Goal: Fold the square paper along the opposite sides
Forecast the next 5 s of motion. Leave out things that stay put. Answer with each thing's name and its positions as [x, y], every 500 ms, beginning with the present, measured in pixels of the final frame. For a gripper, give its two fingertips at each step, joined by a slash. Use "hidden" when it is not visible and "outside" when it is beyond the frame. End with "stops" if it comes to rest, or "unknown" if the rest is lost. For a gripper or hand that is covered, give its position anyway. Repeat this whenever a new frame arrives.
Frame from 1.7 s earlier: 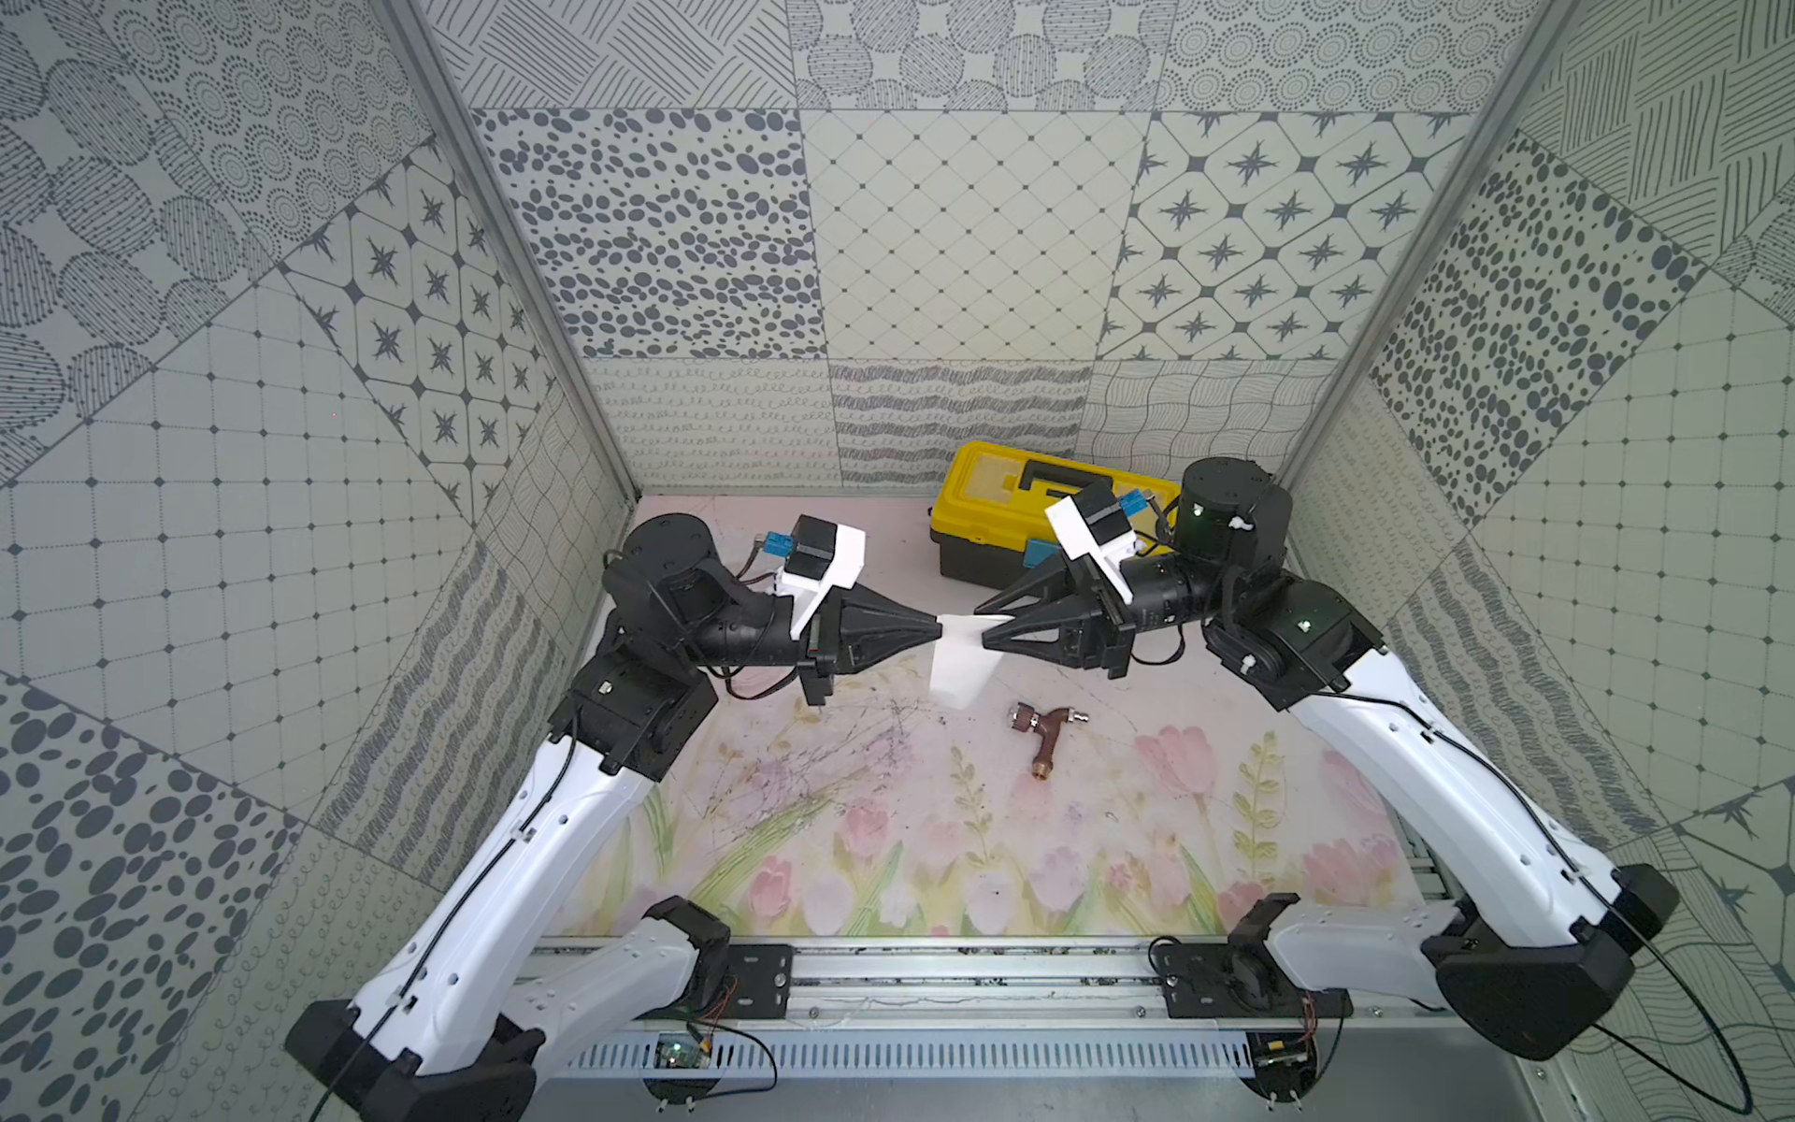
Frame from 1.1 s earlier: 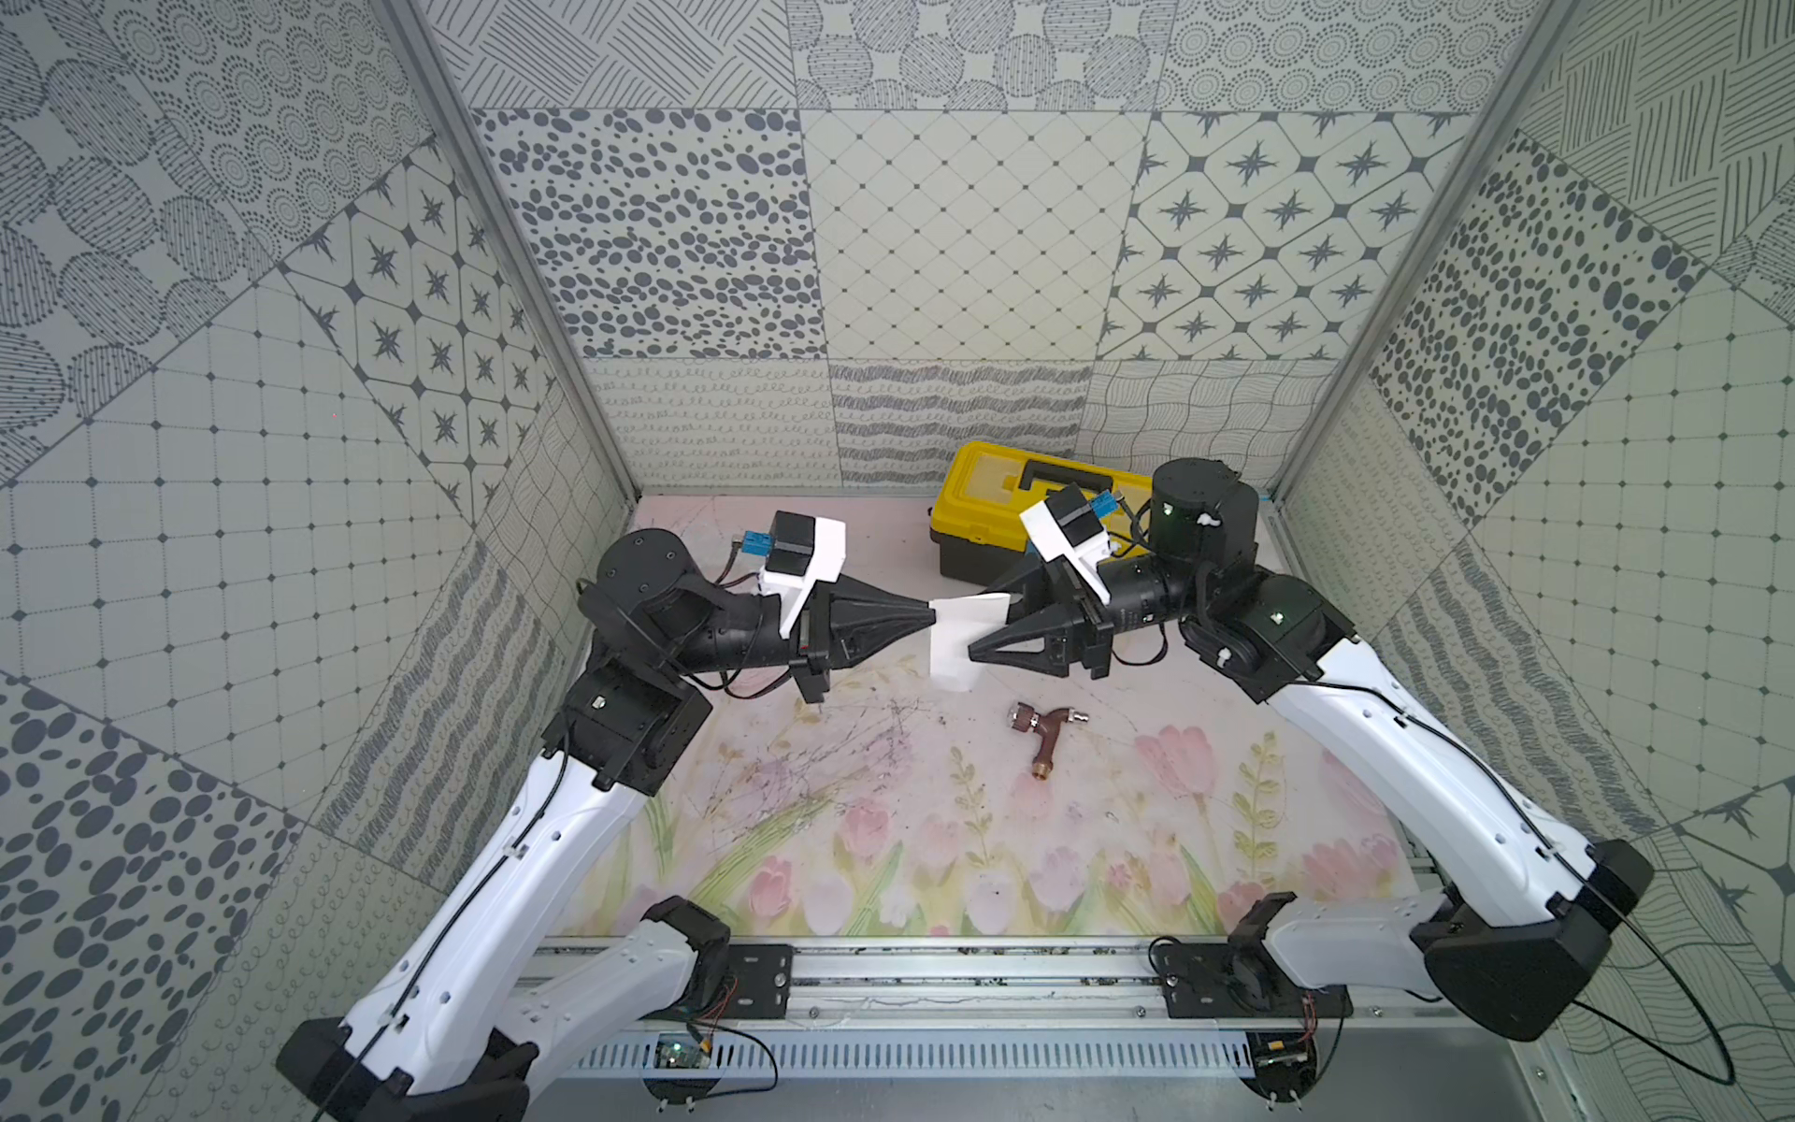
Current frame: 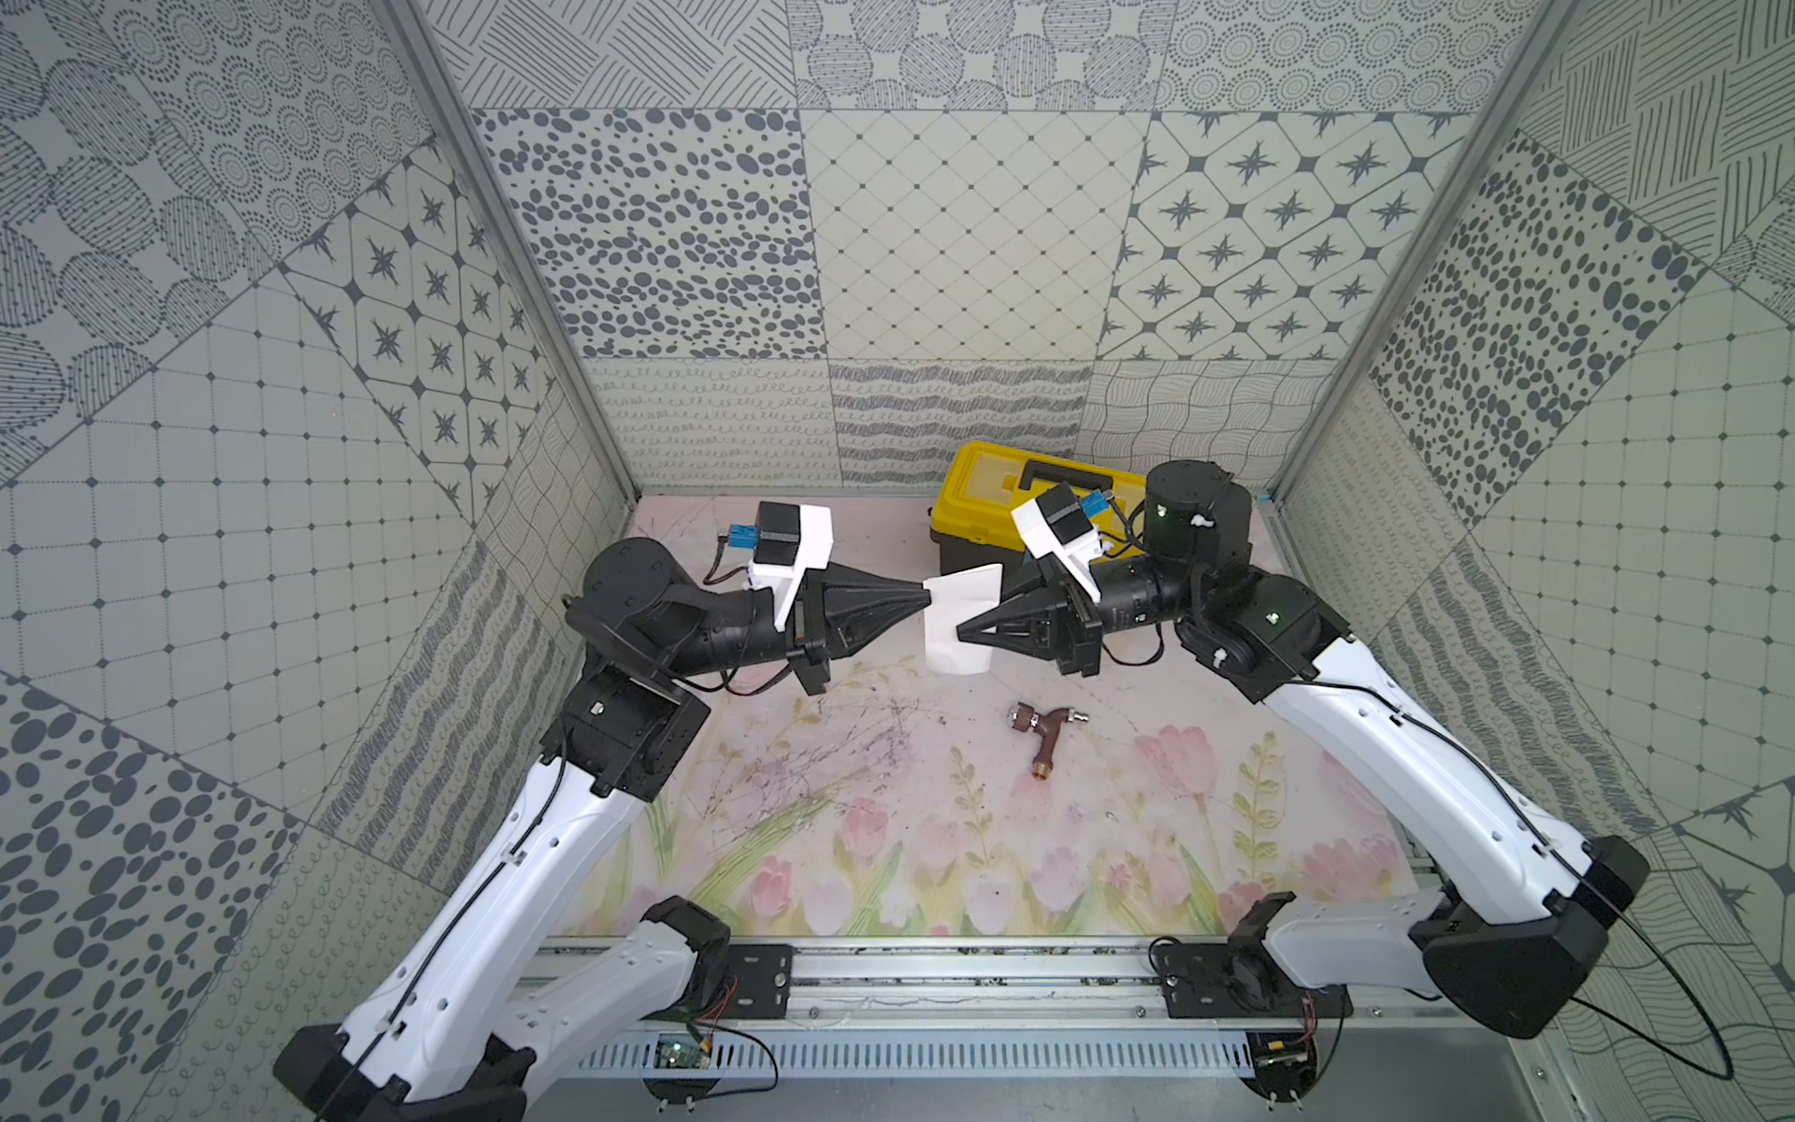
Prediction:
left gripper: [931, 592]/[931, 600] [915, 564]/[931, 640] [914, 568]/[933, 668] [923, 585]/[936, 666] [933, 598]/[938, 649] stops

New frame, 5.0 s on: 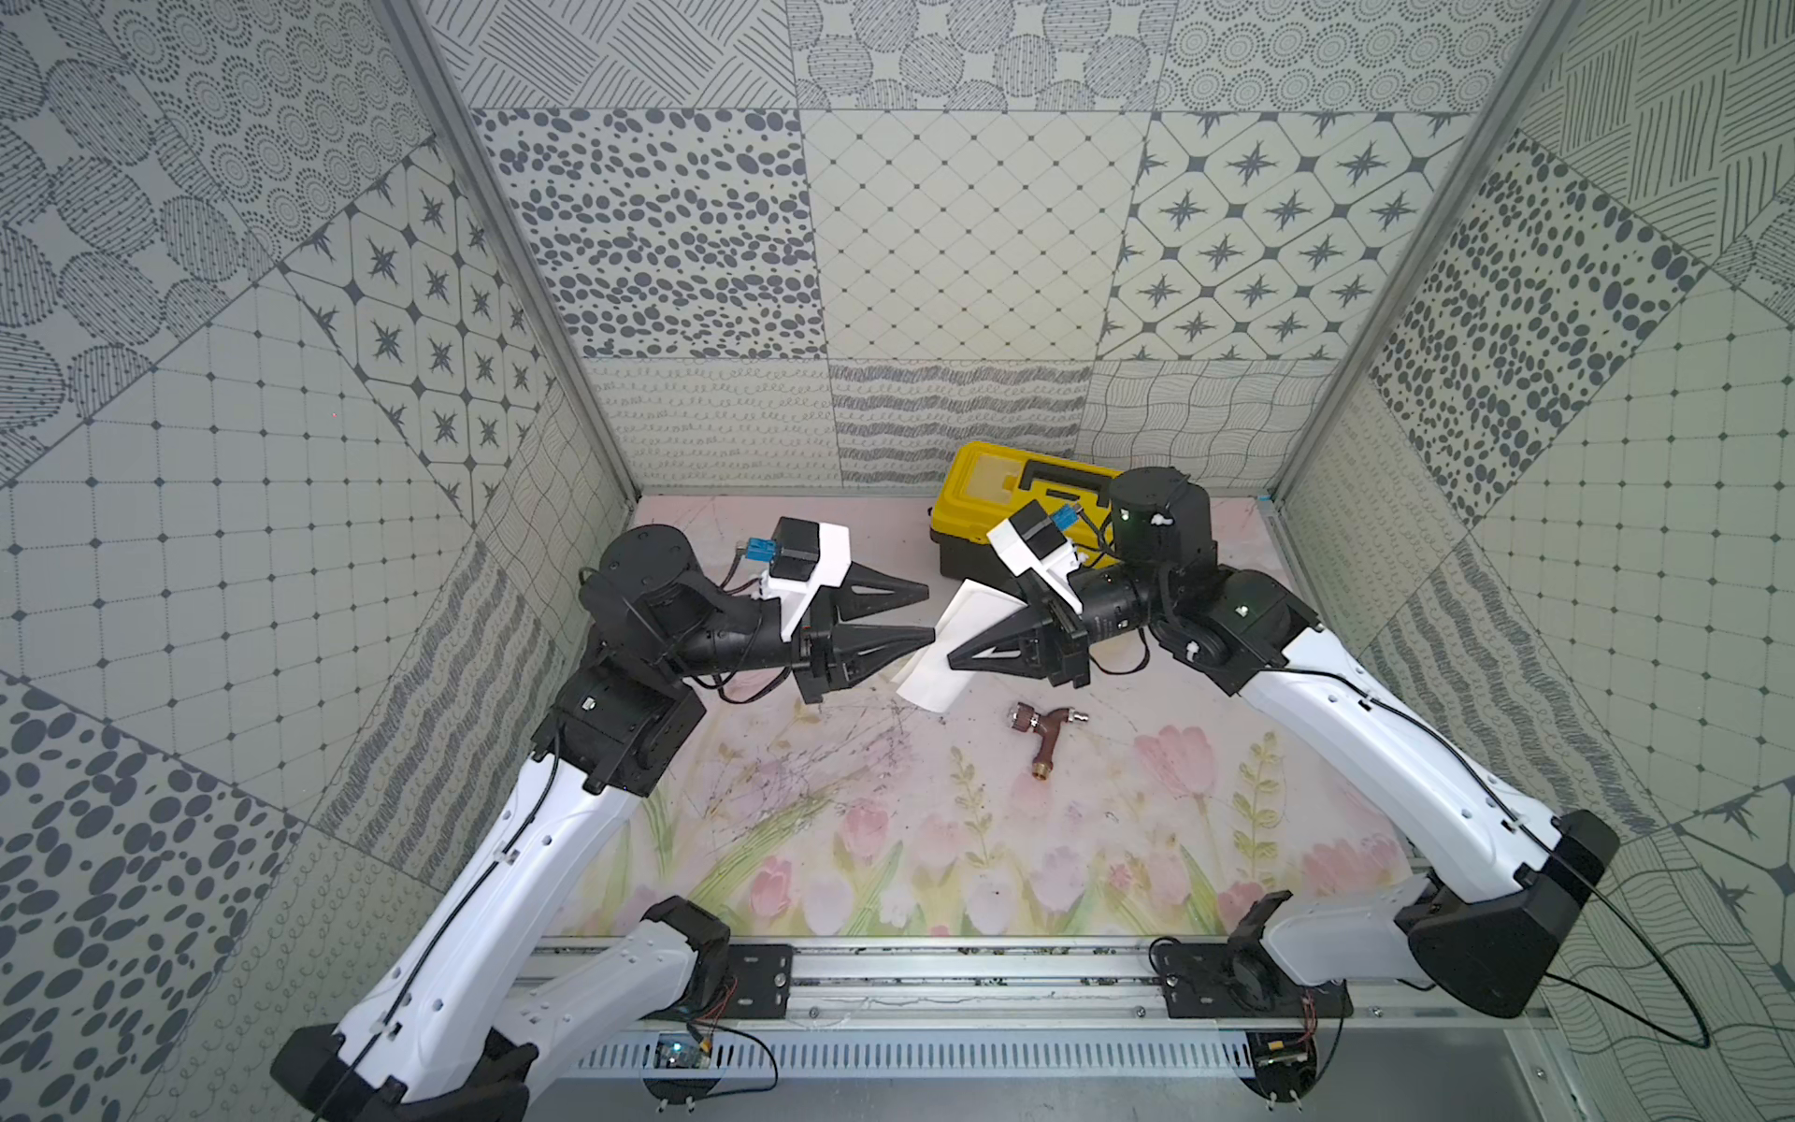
white paper: [956, 645] [953, 660] [952, 669] [952, 670] [948, 667] [950, 661] [930, 642] [911, 604] [904, 586] stops
left gripper: [931, 589]/[937, 637] [926, 609]/[933, 655] [925, 621]/[932, 666] [930, 625]/[936, 663] [934, 632]/[939, 651] [936, 637]/[936, 646] [917, 603]/[920, 612] [887, 578]/[893, 588] [877, 572]/[883, 583] stops
right gripper: [948, 656]/[948, 665] [942, 671]/[944, 681] [941, 680]/[944, 690] [942, 682]/[944, 691] [939, 682]/[940, 693] [936, 685]/[939, 694] [931, 651]/[933, 665] [922, 596]/[922, 639] [915, 589]/[913, 628] [910, 608]/[909, 626] [908, 612]/[908, 620]

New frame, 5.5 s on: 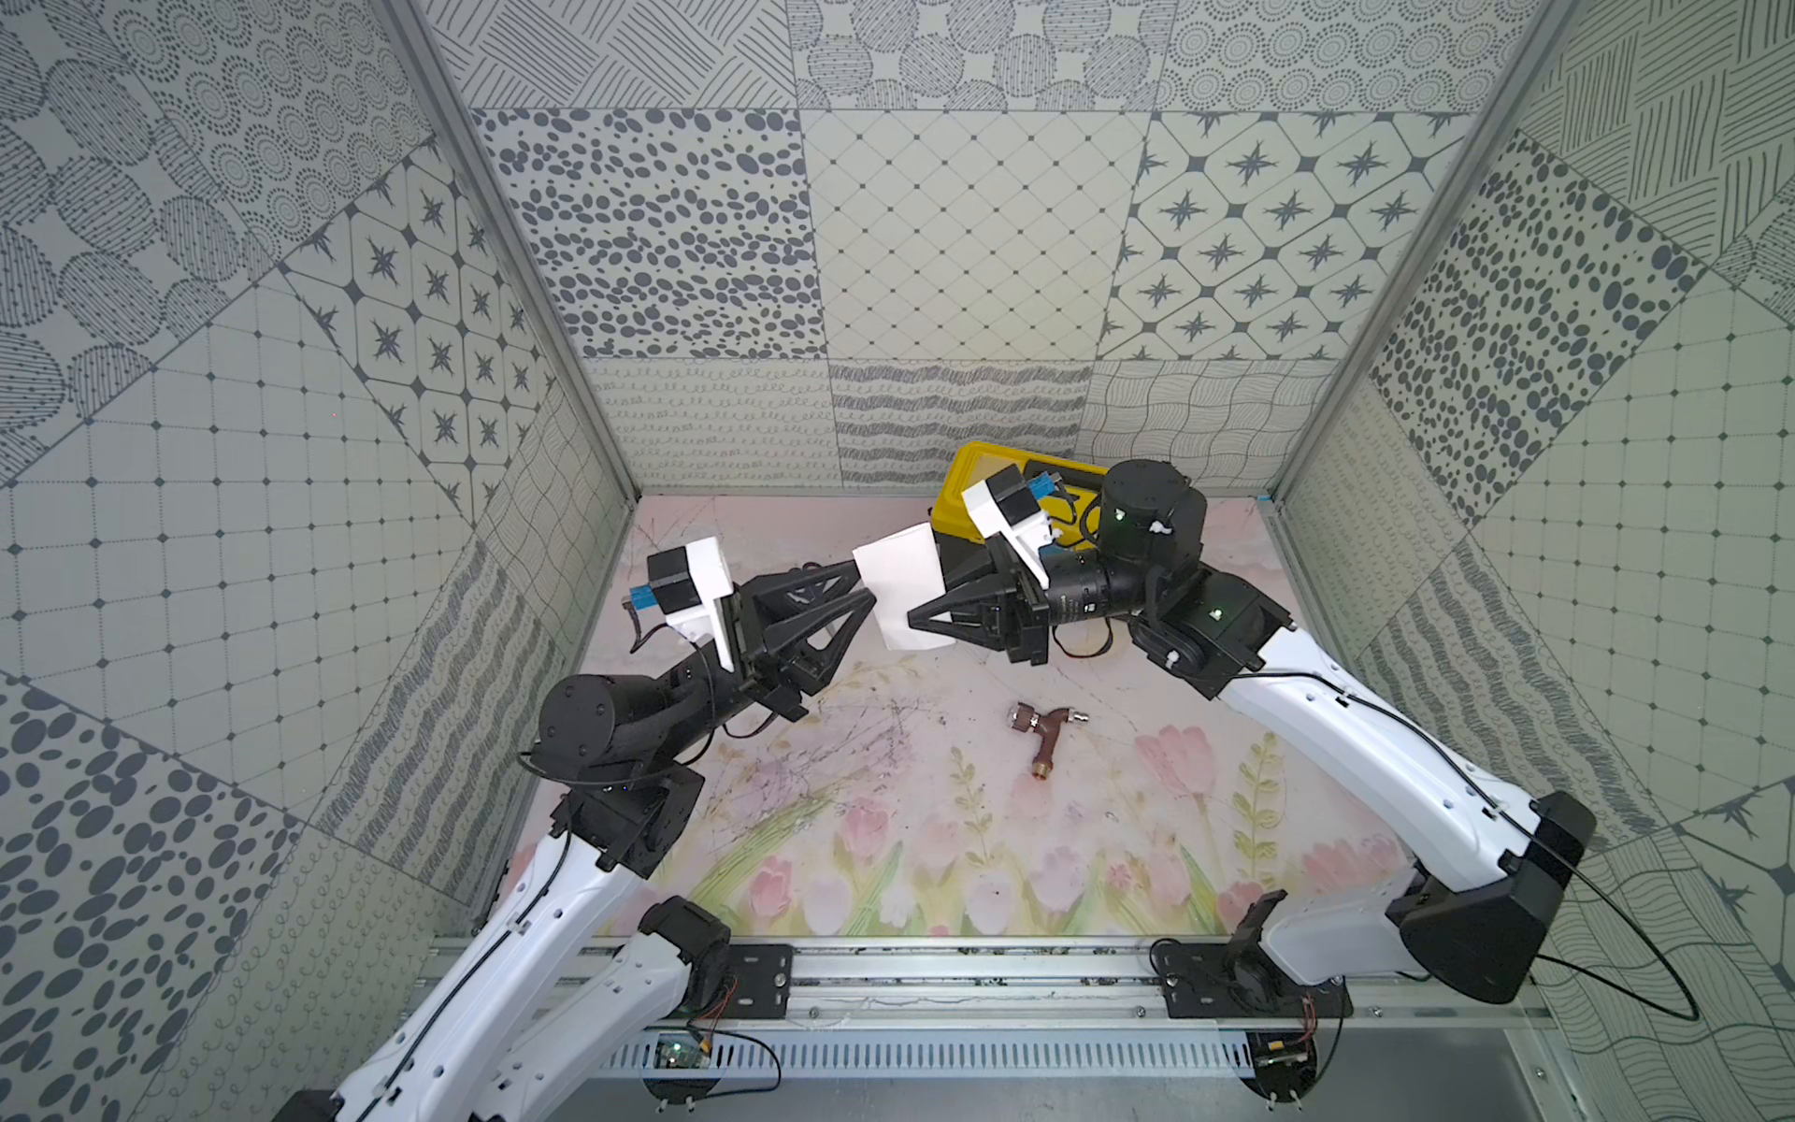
white paper: [903, 586] [903, 592] [903, 597] [912, 609] [912, 609] [914, 609] [914, 609] [915, 613] [919, 622] [925, 640] [928, 660]
left gripper: [858, 567]/[875, 597] [833, 550]/[878, 631] [825, 547]/[869, 614] [833, 544]/[869, 595] [848, 551]/[872, 595] [861, 562]/[875, 597] [867, 581]/[872, 595] [868, 586]/[874, 597] [878, 597]/[883, 608] [892, 610]/[896, 620] [900, 618]/[904, 628]
right gripper: [906, 614]/[906, 623] [909, 620]/[909, 631] [912, 628]/[912, 640] [917, 640]/[917, 648] [917, 640]/[920, 651] [917, 640]/[920, 651] [917, 640]/[920, 651] [918, 643]/[921, 652] [921, 646]/[923, 657] [932, 634]/[933, 657] [945, 614]/[945, 651]

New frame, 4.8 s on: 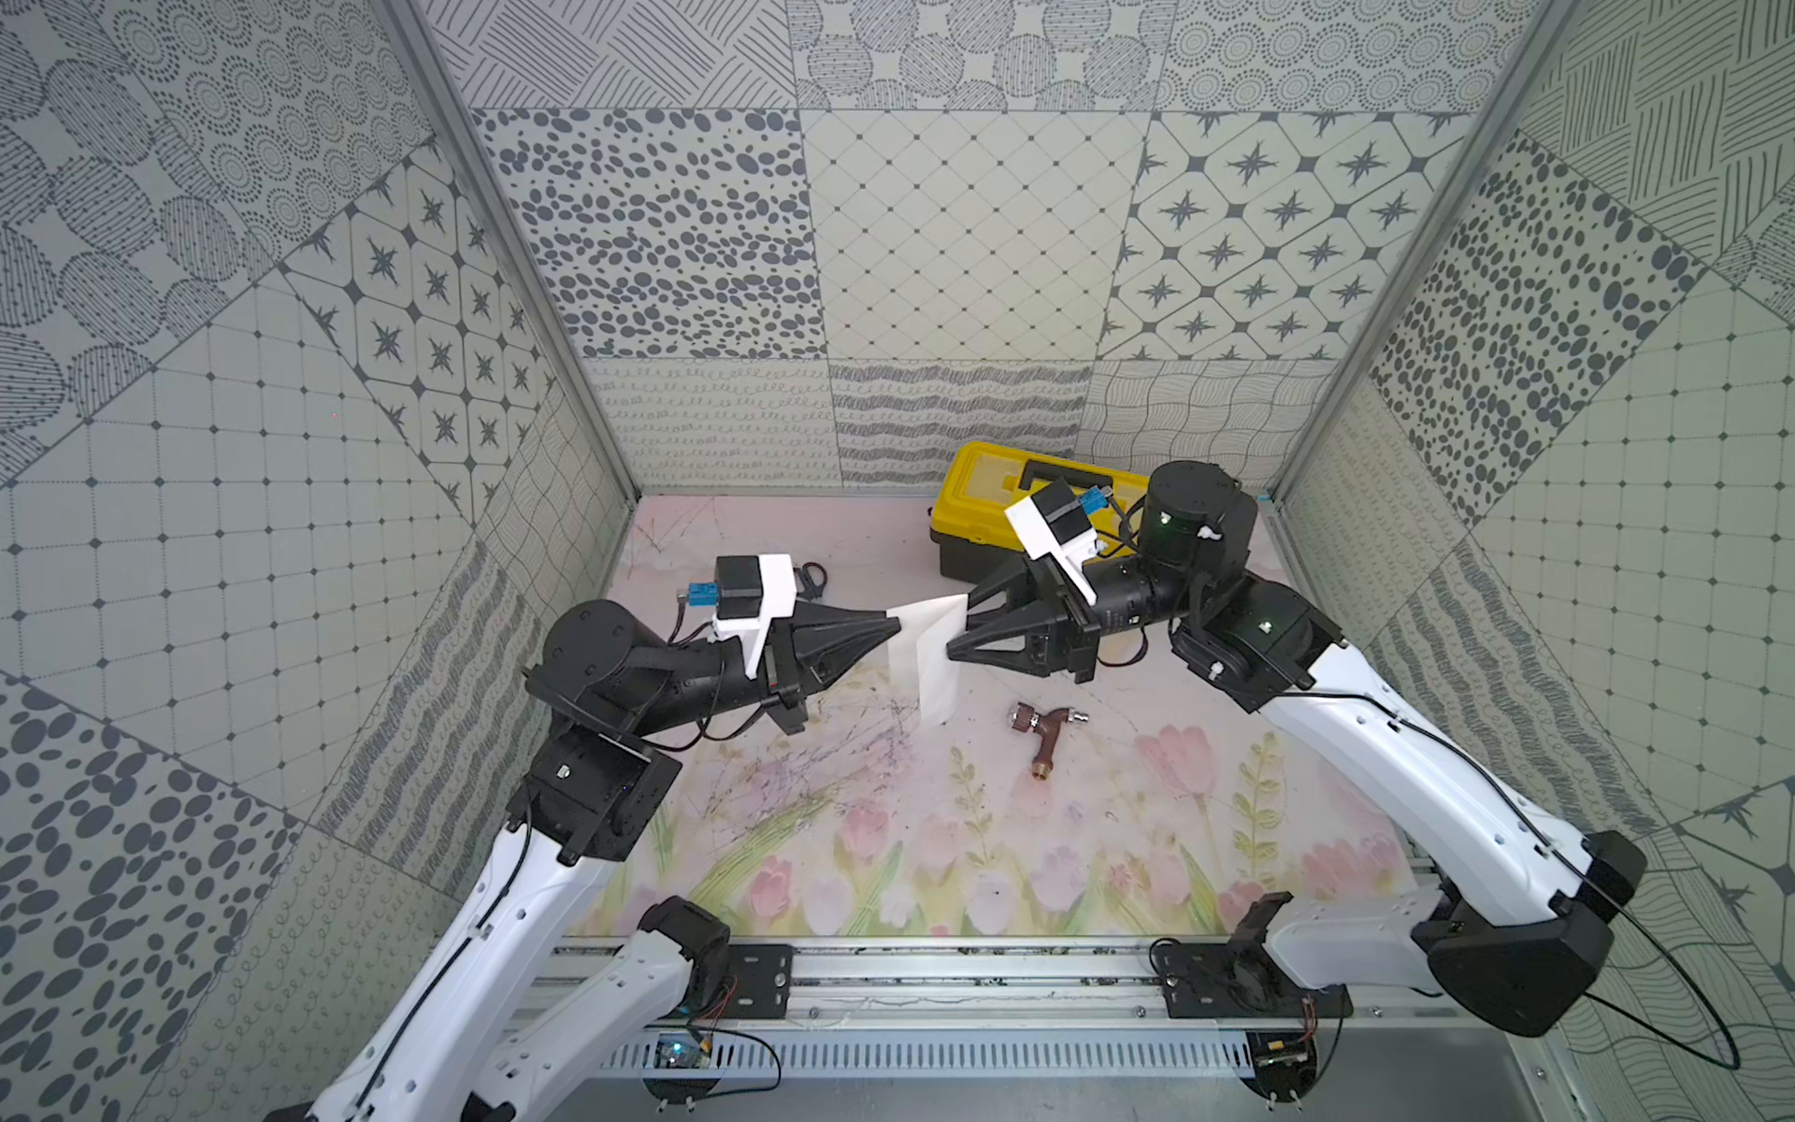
left gripper: [897, 617]/[903, 626] [903, 620]/[906, 631] [905, 622]/[906, 631] [906, 621]/[906, 629] [908, 620]/[908, 628] [909, 620]/[909, 628] [909, 620]/[909, 628] [898, 614]/[903, 634] [867, 605]/[882, 649] [864, 600]/[883, 659] [903, 599]/[915, 657]

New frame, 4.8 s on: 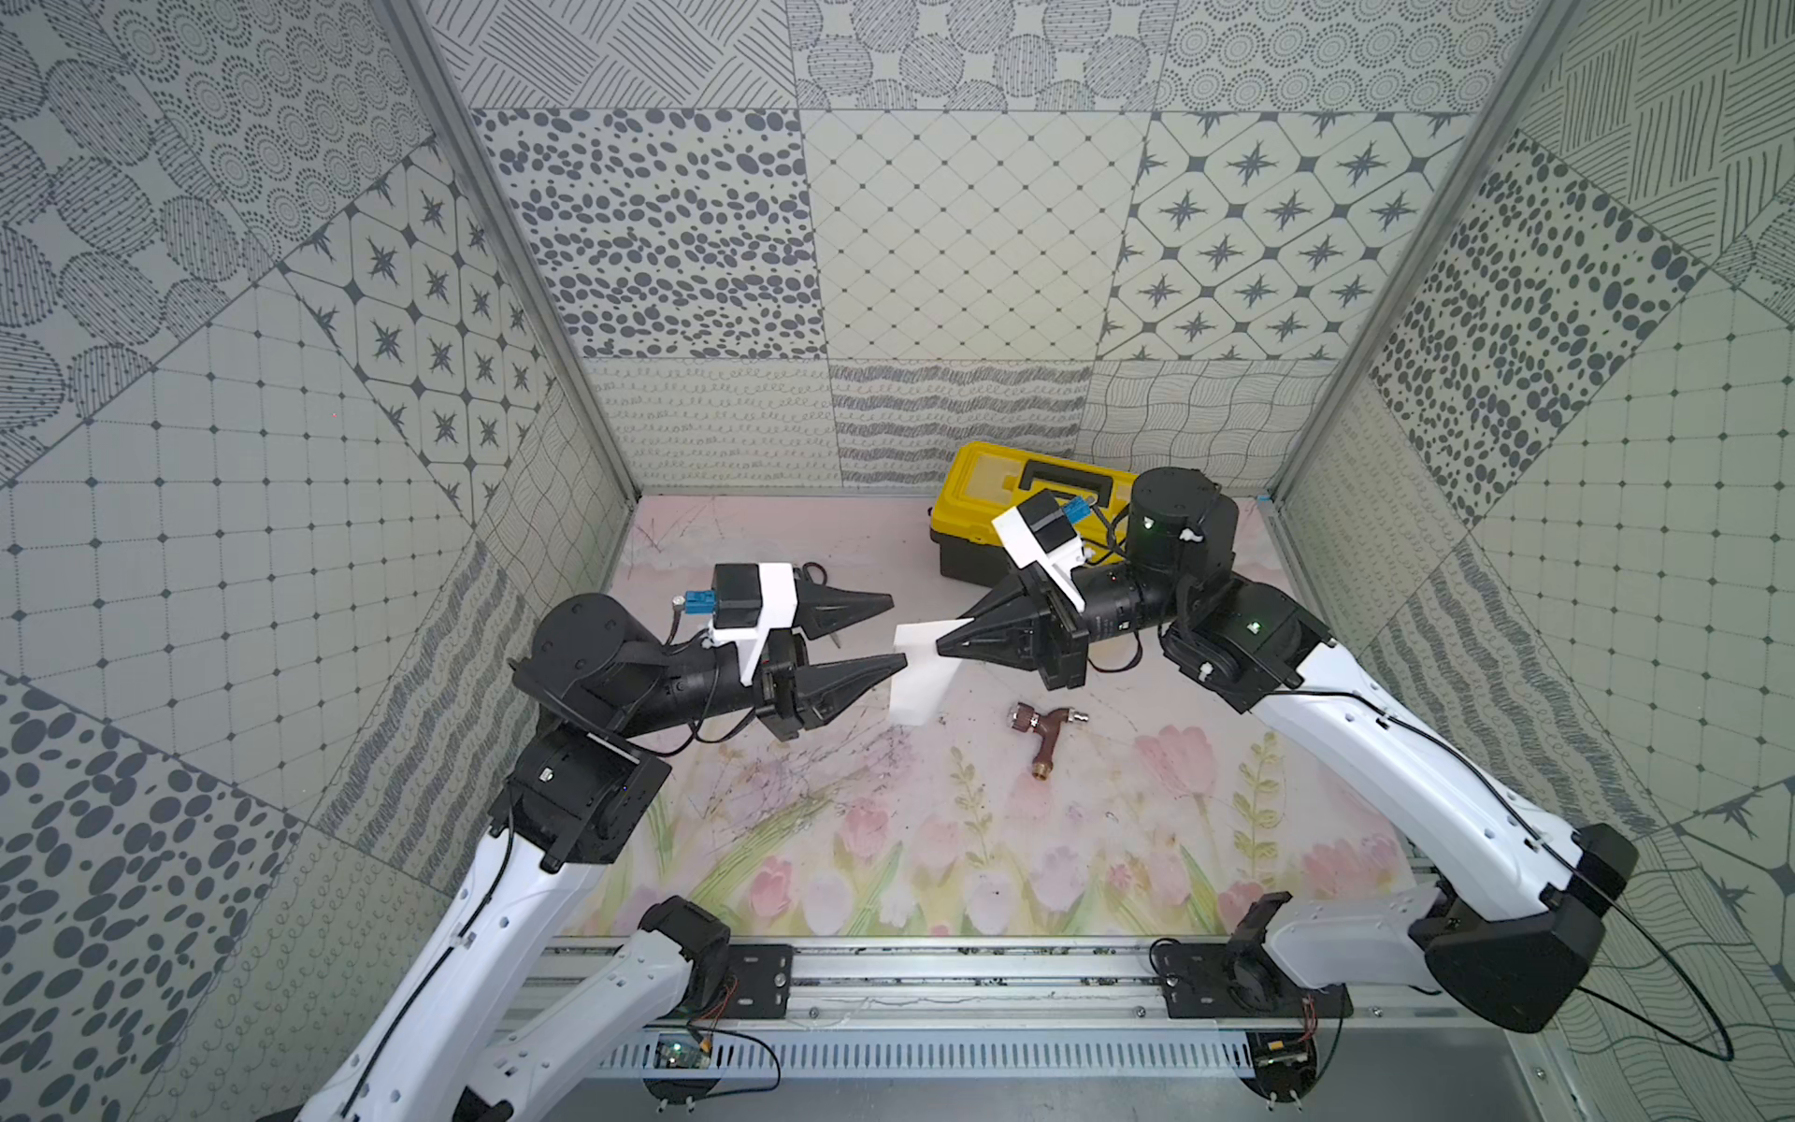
left gripper: [895, 600]/[909, 659] [914, 597]/[926, 654] [922, 616]/[924, 635] [925, 627]/[925, 638] [924, 628]/[924, 637] [923, 617]/[923, 627] [918, 607]/[919, 618] [914, 603]/[917, 614] [907, 594]/[915, 624] [894, 564]/[922, 659] [921, 593]/[933, 643]

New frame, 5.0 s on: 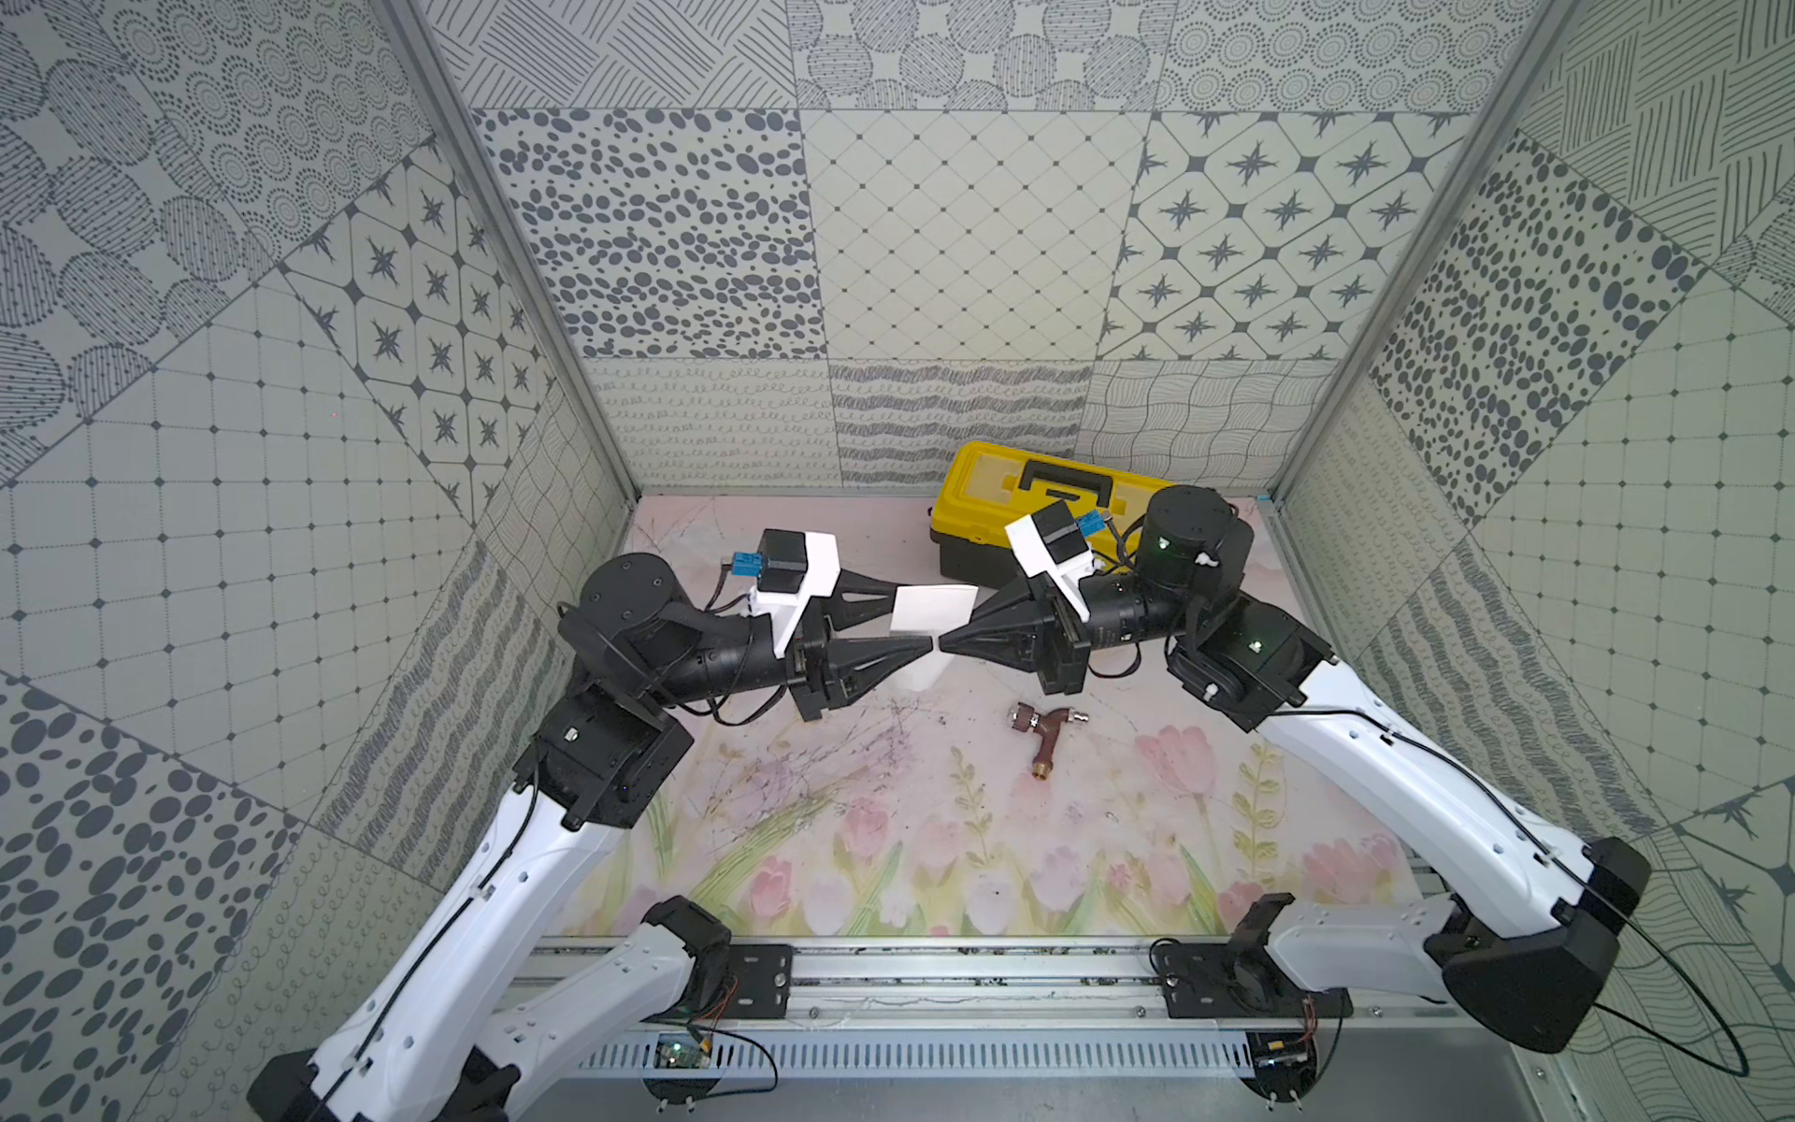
left gripper: [923, 595]/[934, 642] [926, 623]/[931, 631] [924, 619]/[927, 627] [922, 615]/[924, 623] [920, 611]/[923, 620] [917, 609]/[923, 617] stops
right gripper: [937, 640]/[940, 648] [937, 640]/[937, 648] [930, 642]/[933, 651] [927, 646]/[930, 654] [925, 651]/[928, 660] [923, 657]/[925, 665] [920, 662]/[923, 671] [923, 668]/[923, 676] [920, 673]/[923, 682] [926, 674]/[927, 689] [1013, 684]/[990, 757]

